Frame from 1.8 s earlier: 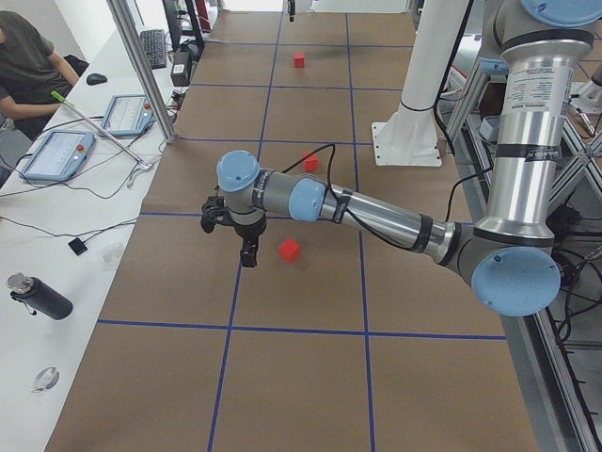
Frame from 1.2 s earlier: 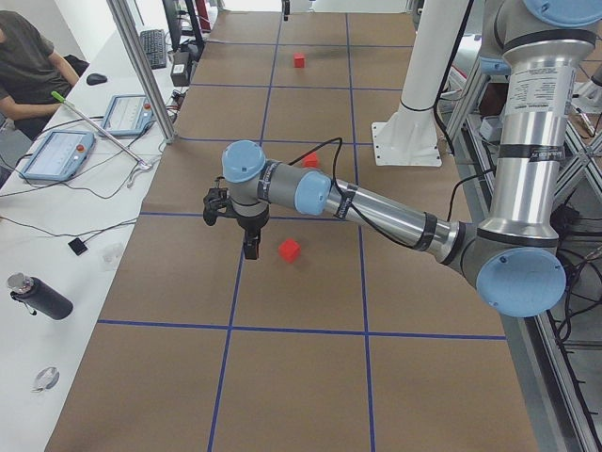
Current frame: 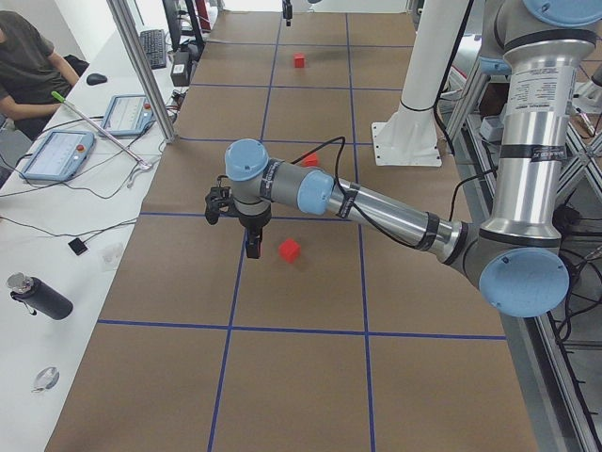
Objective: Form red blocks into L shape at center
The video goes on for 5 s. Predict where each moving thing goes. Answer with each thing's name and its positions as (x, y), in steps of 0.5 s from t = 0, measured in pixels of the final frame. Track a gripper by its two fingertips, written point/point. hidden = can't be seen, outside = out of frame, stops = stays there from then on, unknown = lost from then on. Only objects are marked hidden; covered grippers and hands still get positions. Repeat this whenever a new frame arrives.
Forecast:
red cube: (299, 60) (299, 60) (299, 60) (299, 60) (297, 58) (296, 56) (294, 69) (291, 90) (289, 112) (292, 122) (295, 131)
robot's right gripper: (289, 27)/(286, 19) (297, 45)/(292, 38) (301, 56)/(297, 48) (301, 60)/(297, 52) (300, 65)/(296, 57) (299, 63)/(296, 58) (289, 61)/(287, 56) (285, 89)/(285, 83) (286, 117)/(288, 111) (293, 134)/(295, 127) (296, 141)/(297, 134)

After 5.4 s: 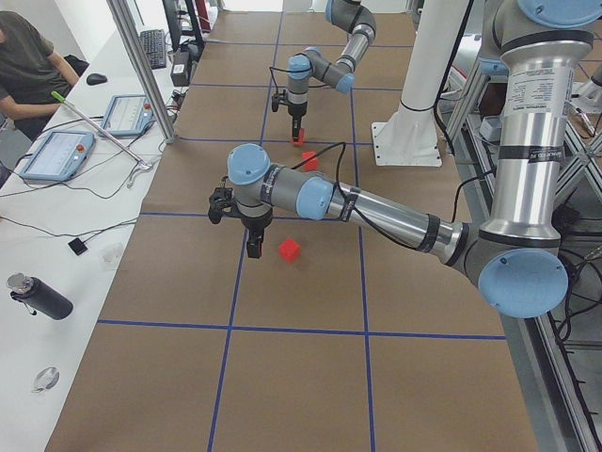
red cube: (309, 161) (309, 161) (309, 161) (309, 161) (309, 161) (309, 161) (309, 161) (302, 151) (291, 138) (285, 133) (280, 128)
robot's left gripper: (257, 254)/(263, 225) (257, 253)/(264, 224) (266, 217)/(268, 191) (301, 172)/(297, 153) (315, 156)/(308, 140) (316, 160)/(309, 145) (315, 166)/(309, 152) (310, 161)/(307, 152) (287, 134)/(286, 124) (274, 123)/(275, 115) (280, 130)/(281, 123)
robot's right gripper: (296, 142)/(296, 135) (295, 143)/(296, 131) (285, 119)/(287, 108) (279, 80)/(280, 71) stops

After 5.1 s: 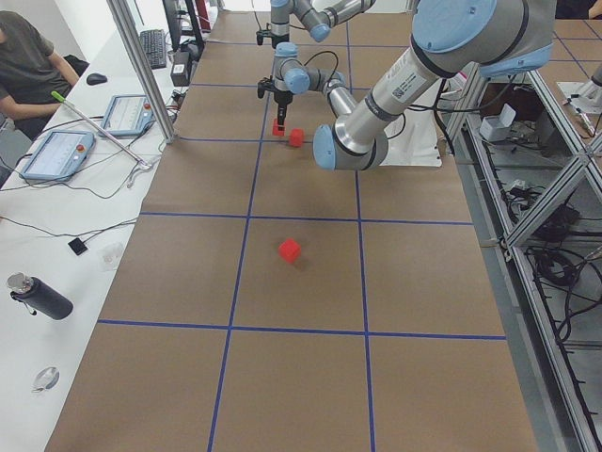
red cube: (278, 127) (280, 130) (281, 132) (282, 134) (283, 135) stops

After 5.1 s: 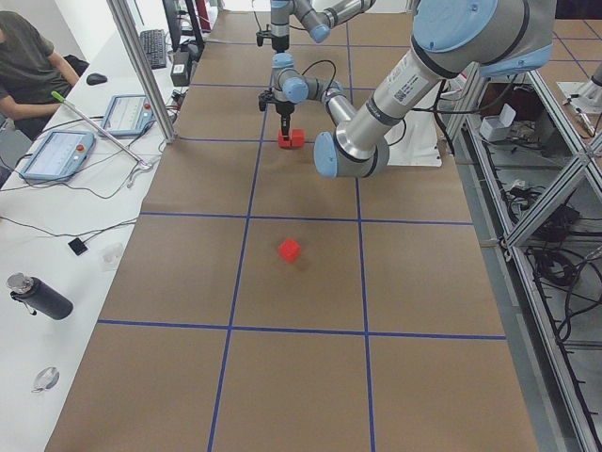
robot's left gripper: (286, 141)/(287, 134) (286, 141)/(287, 134) (287, 142)/(289, 133) (286, 138)/(288, 125) (280, 145)/(281, 130) (266, 182)/(273, 166) (260, 224)/(277, 208) (272, 246)/(289, 229) (276, 252)/(292, 234) stops

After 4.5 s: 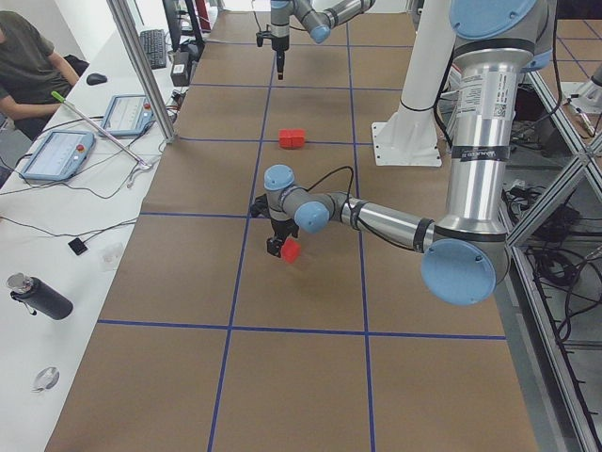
red cube: (289, 250) (289, 250) (288, 239) (282, 210) (280, 184) (281, 161) (281, 140) stops
robot's left gripper: (278, 256)/(294, 238) (279, 255)/(293, 238) (281, 251)/(291, 241) (273, 219)/(281, 208) (277, 186)/(279, 175) (286, 151)/(280, 143) (285, 143)/(274, 140) (282, 148)/(269, 148) (283, 147)/(270, 148) stops

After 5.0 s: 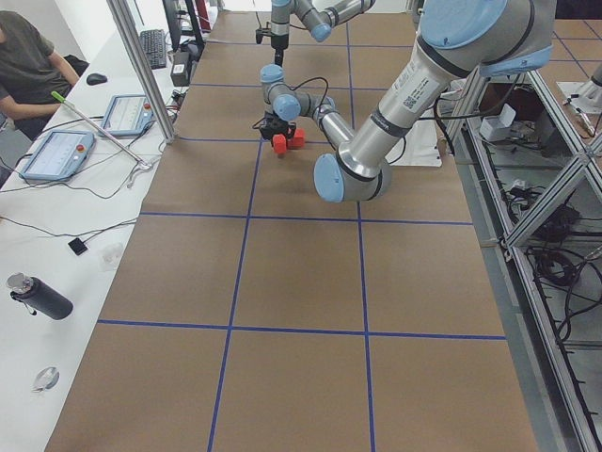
robot's left gripper: (286, 146)/(274, 146) (287, 146)/(275, 146) (289, 146)/(277, 146) (290, 146)/(278, 147) (291, 146)/(278, 146) (296, 143)/(275, 144) (307, 154)/(286, 153) (312, 155)/(292, 155) (311, 154)/(290, 154) stops

